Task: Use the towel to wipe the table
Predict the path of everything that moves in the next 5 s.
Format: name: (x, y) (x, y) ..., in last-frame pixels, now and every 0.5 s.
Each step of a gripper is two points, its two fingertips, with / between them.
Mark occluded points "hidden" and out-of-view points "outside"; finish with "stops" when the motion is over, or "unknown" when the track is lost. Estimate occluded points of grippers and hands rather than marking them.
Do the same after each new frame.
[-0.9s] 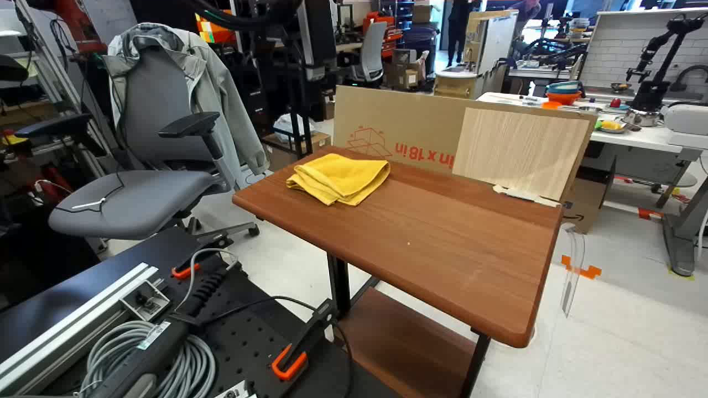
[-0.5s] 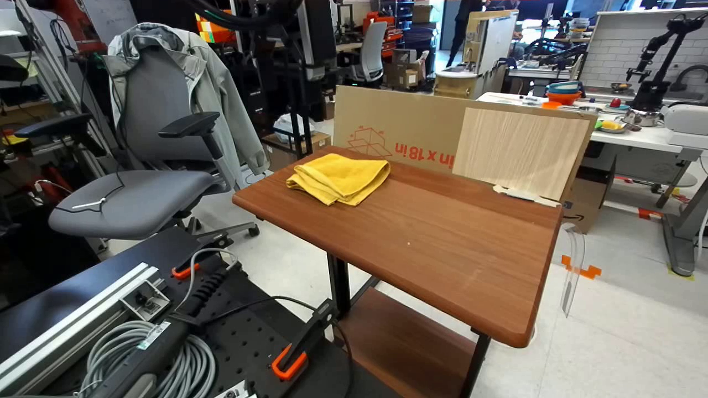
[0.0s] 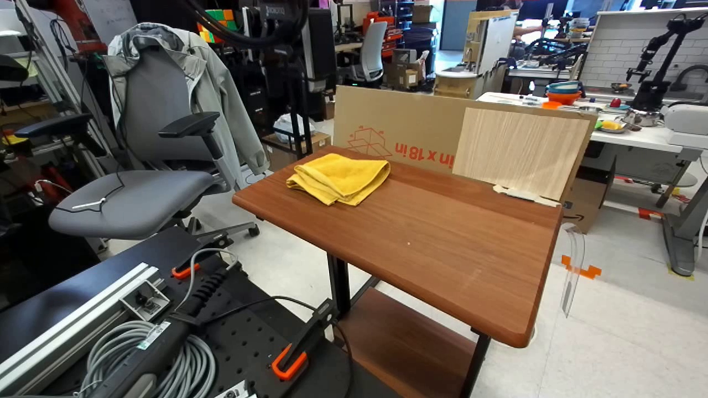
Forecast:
yellow towel: (338, 178) (338, 178) (338, 178) (338, 178) (344, 179) (370, 187) (408, 201) (447, 215) (429, 216) (382, 211) (335, 205)
gripper: (313, 112)/(278, 98) (345, 168)/(326, 147) (346, 165)/(331, 143) (329, 142)/(323, 124) (338, 179)/(336, 162) (347, 190)/(347, 175) (401, 201)/(407, 180) (446, 220)/(460, 197) (471, 228)/(490, 203) (406, 232)/(419, 208) (334, 224)/(341, 202)

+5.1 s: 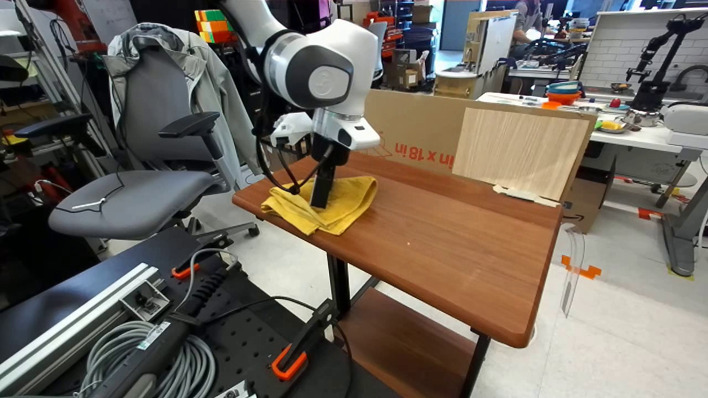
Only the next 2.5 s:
yellow towel: (322, 203) (336, 193) (351, 182) (365, 178) (377, 189) (390, 199)
gripper: (318, 217)/(323, 196) (298, 190)/(298, 171) (333, 175)/(334, 155) (376, 193)/(372, 174) (430, 214)/(425, 190) (449, 232)/(445, 204)

